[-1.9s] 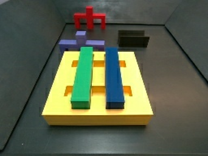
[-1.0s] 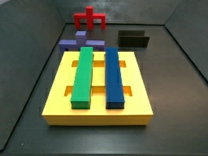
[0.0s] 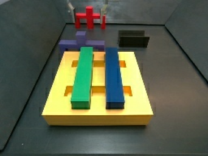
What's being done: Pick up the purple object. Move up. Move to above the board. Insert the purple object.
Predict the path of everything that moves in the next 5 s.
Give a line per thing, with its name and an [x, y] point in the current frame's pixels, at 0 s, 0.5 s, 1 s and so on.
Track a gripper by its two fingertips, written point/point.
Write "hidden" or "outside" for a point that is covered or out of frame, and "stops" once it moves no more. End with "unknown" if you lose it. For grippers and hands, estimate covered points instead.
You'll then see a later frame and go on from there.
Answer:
purple three-legged block: [82, 45] [82, 45] [82, 45] [81, 45] [80, 45] [80, 45] [79, 45] [78, 46] [78, 37] [82, 24] [89, 14]
robot gripper: [74, 23]/[101, 24] [68, 32]/[94, 33] [67, 39]/[93, 40] [70, 40]/[90, 40] [72, 40]/[86, 41] [74, 40]/[85, 41] [73, 40]/[84, 41] [72, 41]/[83, 42] [71, 31]/[83, 31] outside outside

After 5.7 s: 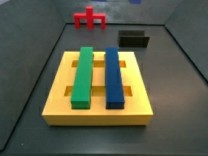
purple three-legged block: [98, 0] [95, 9] [89, 33] [86, 54] [92, 64] [96, 64] [93, 66] [97, 68] [97, 70] [96, 73] [97, 75]
robot gripper: outside outside [75, 23]/[100, 22] [73, 48]/[96, 47] [80, 58]/[103, 58] [85, 59]/[107, 58] [82, 60]/[104, 60] [86, 63]/[108, 62] [87, 65]/[107, 64] [86, 68]/[106, 67] [87, 70]/[107, 71]

